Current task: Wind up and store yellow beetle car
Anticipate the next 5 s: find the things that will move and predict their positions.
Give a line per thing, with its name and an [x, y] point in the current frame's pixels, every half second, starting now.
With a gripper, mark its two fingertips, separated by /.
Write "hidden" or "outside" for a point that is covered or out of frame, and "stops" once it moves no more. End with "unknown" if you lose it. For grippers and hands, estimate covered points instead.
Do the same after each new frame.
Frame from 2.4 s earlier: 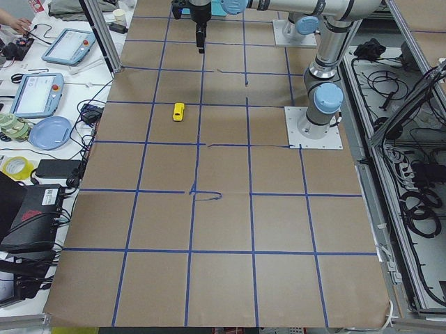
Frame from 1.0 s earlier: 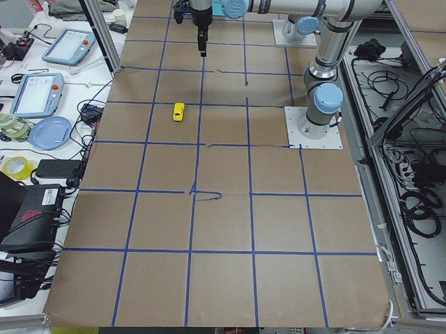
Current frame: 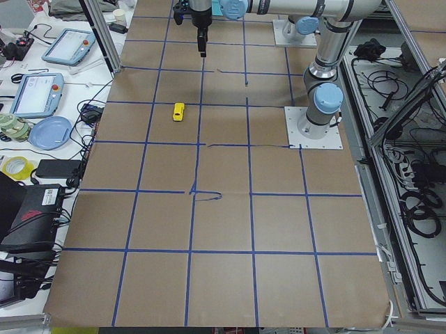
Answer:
robot's left gripper: [204, 57]/[205, 43] [204, 57]/[205, 42] [201, 59]/[202, 44] [201, 62]/[193, 49] [202, 73]/[187, 64] [196, 86]/[178, 81] [189, 100]/[172, 96] [189, 108]/[173, 106] [189, 111]/[172, 109] [183, 111]/[174, 110] [181, 103]/[173, 102]

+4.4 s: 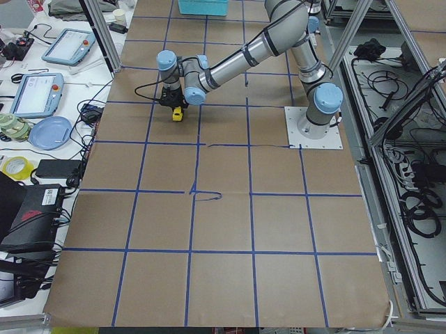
yellow toy beetle car: [178, 112] [180, 108] [182, 104] [184, 103] [184, 105] [183, 109] [182, 112] [181, 116] [180, 119] stops
robot's left gripper: [183, 112]/[174, 111] [181, 104]/[173, 104] [185, 99]/[176, 99] [188, 100]/[180, 101] [187, 102]/[179, 102] [187, 106]/[179, 107] [186, 111]/[178, 112] [186, 115]/[178, 115] [186, 117]/[177, 117] [185, 119]/[177, 119] [185, 121]/[176, 121]

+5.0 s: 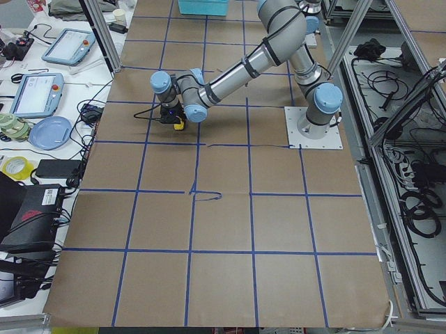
yellow toy beetle car: [179, 122] [181, 114] [186, 82] [191, 47] hidden hidden hidden hidden [194, 20] stops
robot's left gripper: [185, 121]/[176, 121] [184, 116]/[170, 116] [179, 106]/[163, 99] [178, 95]/[169, 81] [190, 68]/[185, 53] [197, 59]/[196, 46] [201, 60]/[203, 46] [204, 61]/[207, 47] [206, 60]/[209, 46] stops
robot's right gripper: outside outside outside outside outside [213, 3]/outside [210, 14]/[199, 7] [222, 23]/[208, 24] [217, 20]/[203, 22] [208, 15]/[194, 17] [203, 16]/[190, 17]

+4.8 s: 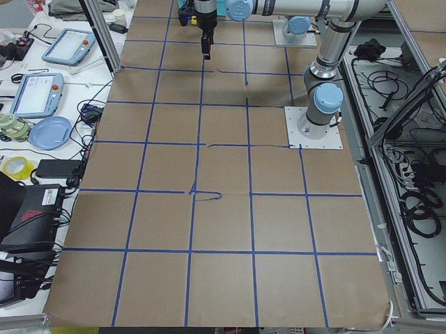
robot's right gripper: [204, 15]/[191, 17] [203, 18]/[190, 18] [202, 19]/[191, 19] [199, 20]/[193, 19] [194, 17]/[188, 16] [193, 1]/[187, 1] outside outside outside outside outside

